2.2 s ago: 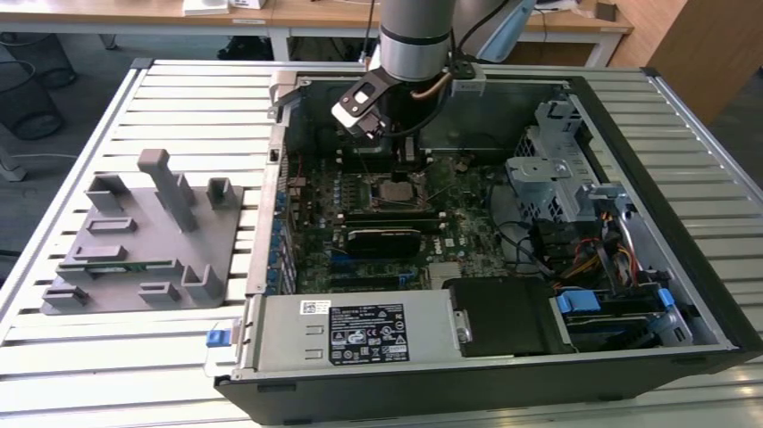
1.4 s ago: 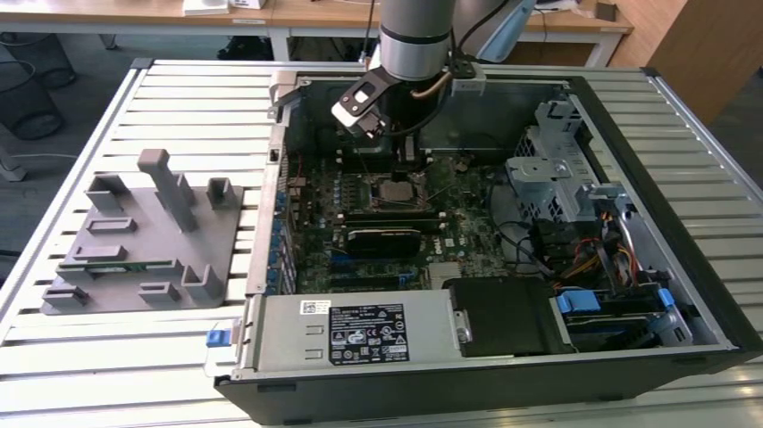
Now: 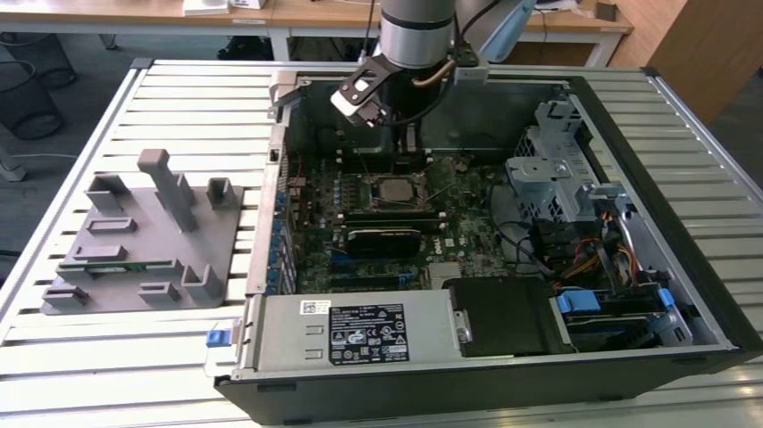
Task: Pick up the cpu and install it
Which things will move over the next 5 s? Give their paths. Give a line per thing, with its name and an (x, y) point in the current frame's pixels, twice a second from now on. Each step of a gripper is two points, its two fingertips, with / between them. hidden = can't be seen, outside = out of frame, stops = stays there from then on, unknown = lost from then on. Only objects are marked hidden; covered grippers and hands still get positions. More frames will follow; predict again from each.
gripper: (399, 177)/(399, 177) (399, 174)/(399, 174) (400, 170)/(400, 170) (404, 169)/(404, 169) (416, 169)/(416, 168) (420, 170)/(420, 170) (421, 173)/(421, 173) (423, 173)/(423, 173) (430, 173)/(430, 173) (434, 173)/(434, 173) (439, 173)/(439, 173)

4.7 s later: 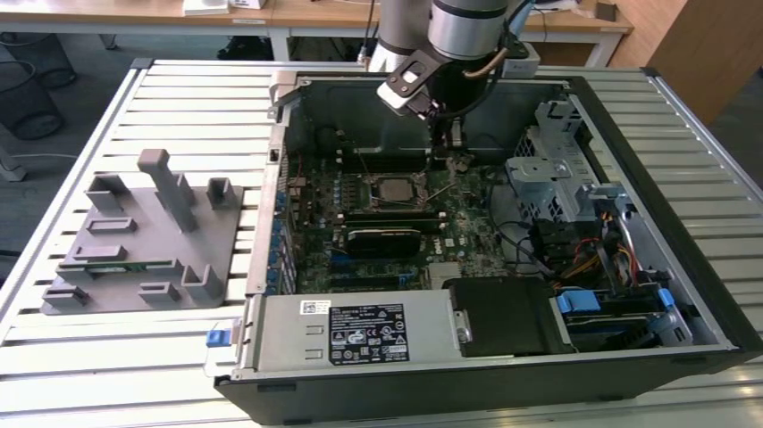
gripper: (436, 173)/(435, 173) (441, 173)/(441, 172) (445, 172)/(445, 172) (450, 170)/(449, 170) (453, 167)/(453, 167) (459, 167)/(459, 167) (462, 168)/(462, 167) (463, 169)/(463, 169) (464, 171)/(464, 170) (463, 174)/(463, 174) (460, 175)/(460, 175)

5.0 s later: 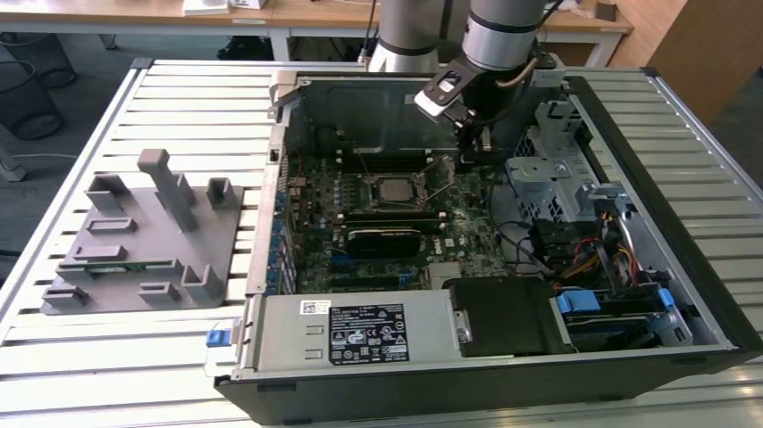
metal CPU socket retention plate: (438, 180) (436, 179) (434, 178) (431, 177) (429, 176) (427, 175) (425, 175) (420, 174) (416, 175) (411, 178) (406, 181)
gripper: (460, 175)/(460, 175) (457, 175)/(457, 175) (454, 175)/(454, 175) (449, 176)/(449, 175) (444, 176)/(444, 175) (443, 176)/(443, 175) (439, 176)/(439, 176) (432, 176)/(432, 176) (422, 176)/(422, 176) (415, 177)/(415, 177) (407, 178)/(407, 178)

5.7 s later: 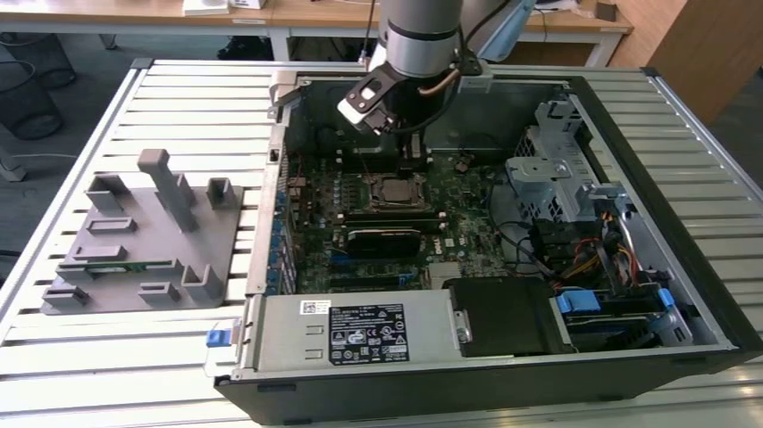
gripper: (402, 182)/(402, 182) (399, 186)/(399, 186) (396, 187)/(396, 187) (396, 187)/(396, 187) (394, 188)/(394, 188) (391, 189)/(391, 188) (389, 189)/(389, 189) (386, 191)/(386, 190) (384, 193)/(384, 193) stops

